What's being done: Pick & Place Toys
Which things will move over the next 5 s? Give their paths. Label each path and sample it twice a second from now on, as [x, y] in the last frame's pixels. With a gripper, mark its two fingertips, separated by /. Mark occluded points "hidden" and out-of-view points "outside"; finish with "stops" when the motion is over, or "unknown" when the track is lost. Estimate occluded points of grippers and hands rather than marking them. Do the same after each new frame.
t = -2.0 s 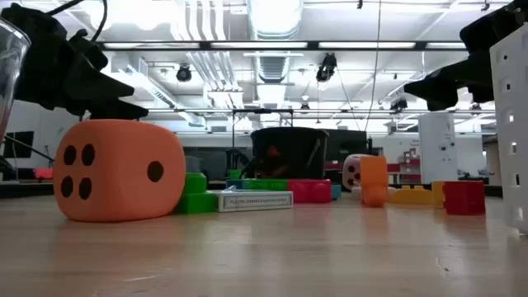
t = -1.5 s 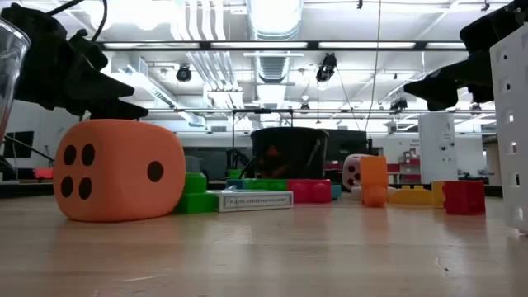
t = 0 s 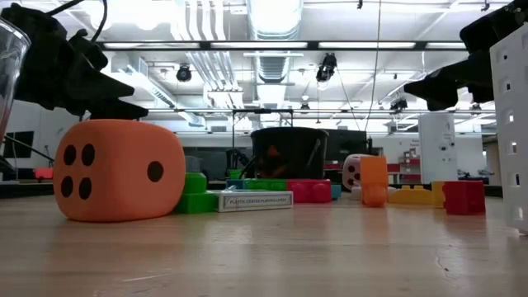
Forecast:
robot's left gripper: [146, 114]/[132, 94] [146, 114]/[132, 94] [146, 114]/[132, 94] [146, 114]/[133, 94] [148, 114]/[137, 93] [152, 98]/[139, 81] [152, 98]/[139, 81] [151, 102]/[138, 85] [150, 106]/[138, 89] stops
robot's right gripper: [441, 73]/[407, 90] [441, 73]/[407, 90] [439, 70]/[406, 87] [425, 57]/[400, 76] [408, 69]/[394, 86] [398, 96]/[390, 110] [387, 90]/[384, 106] [377, 90]/[370, 108] [377, 123]/[359, 132] [371, 149]/[359, 155] [378, 143]/[366, 150]

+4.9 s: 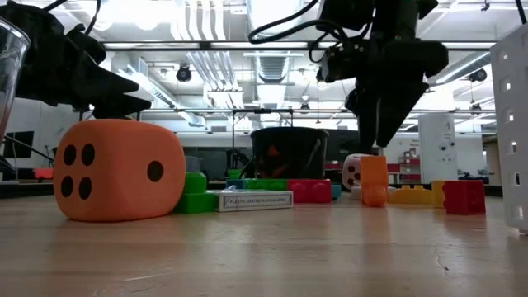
orange toy block: [374, 181] [374, 181] [368, 181] [369, 179] [345, 148] [281, 86] [270, 47] [266, 31] [266, 19] [292, 4] [378, 4]
robot's right gripper: [379, 144]/[366, 151] [382, 168]/[370, 170] [375, 177]/[370, 177] [379, 173]/[373, 172] [364, 142]/[357, 144] [286, 75]/[280, 80] [277, 19]/[271, 27] [278, 22]/[272, 30] [282, 6]/[275, 14] outside outside

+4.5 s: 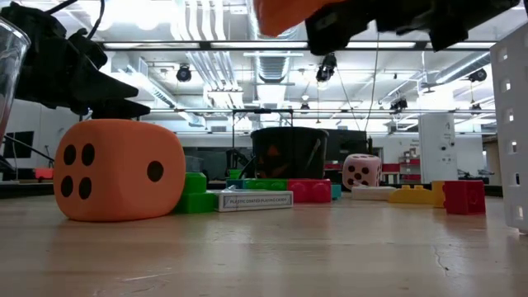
orange toy block: [292, 4] [378, 4] [464, 5] hidden hidden hidden hidden hidden hidden hidden hidden
robot's right gripper: outside outside outside outside outside outside outside outside [419, 33]/[408, 38] [341, 95]/[335, 97] [308, 149]/[305, 149]

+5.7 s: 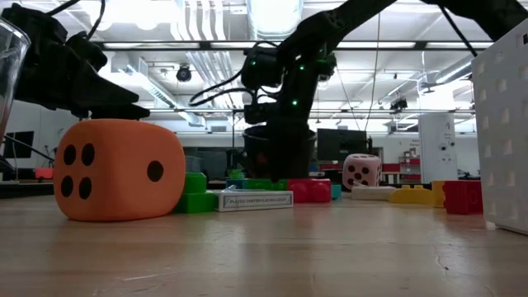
long green toy block: [266, 187] [266, 187] [266, 187] [266, 187] [266, 187] [266, 187] [266, 187] [267, 187] [265, 177] [265, 185] [264, 187]
robot's right gripper: [274, 181]/[276, 179] [282, 170]/[284, 169] [276, 153]/[279, 154] [276, 172]/[281, 171] [271, 145]/[275, 144] [279, 170]/[284, 168] [290, 180]/[295, 178] [295, 184]/[298, 183] [302, 182]/[302, 182] [302, 176]/[302, 176] [288, 160]/[288, 160]

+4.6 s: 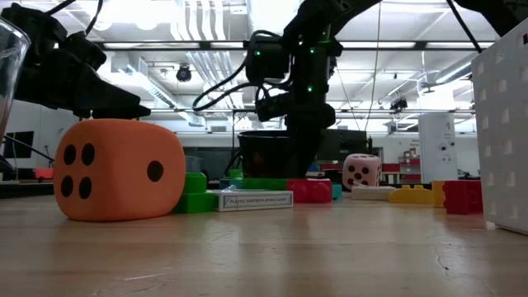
black bucket: [274, 160] [274, 160] [274, 160] [274, 160] [274, 160] [281, 160] [292, 159] stops
robot's right gripper: [300, 174]/[300, 174] [284, 151]/[284, 151] [267, 118]/[267, 118] [276, 129]/[276, 129] [277, 132]/[277, 132] [292, 144]/[292, 144] [289, 117]/[289, 117] [254, 98]/[254, 98] outside outside [316, 13]/[314, 21]

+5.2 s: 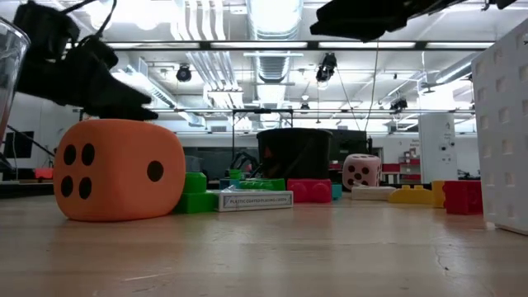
blue toy block: [230, 187] [230, 187] [230, 187] [230, 187] [230, 187] [233, 184] [234, 182] [249, 155] [311, 52] hidden hidden
robot's left gripper: [159, 114]/[152, 100] [210, 122]/[206, 122] [234, 153]/[223, 162] [233, 179]/[215, 191] [237, 184]/[220, 198] [233, 189]/[225, 194] [231, 188]/[227, 191] [241, 167]/[237, 169] [309, 58]/[306, 57] outside outside
robot's right gripper: [321, 16]/[314, 31] [331, 34]/[321, 48] [380, 24]/[348, 42] [407, 9]/[365, 31] [407, 9]/[365, 31] [407, 9]/[365, 31] outside/[362, 22] outside outside outside outside

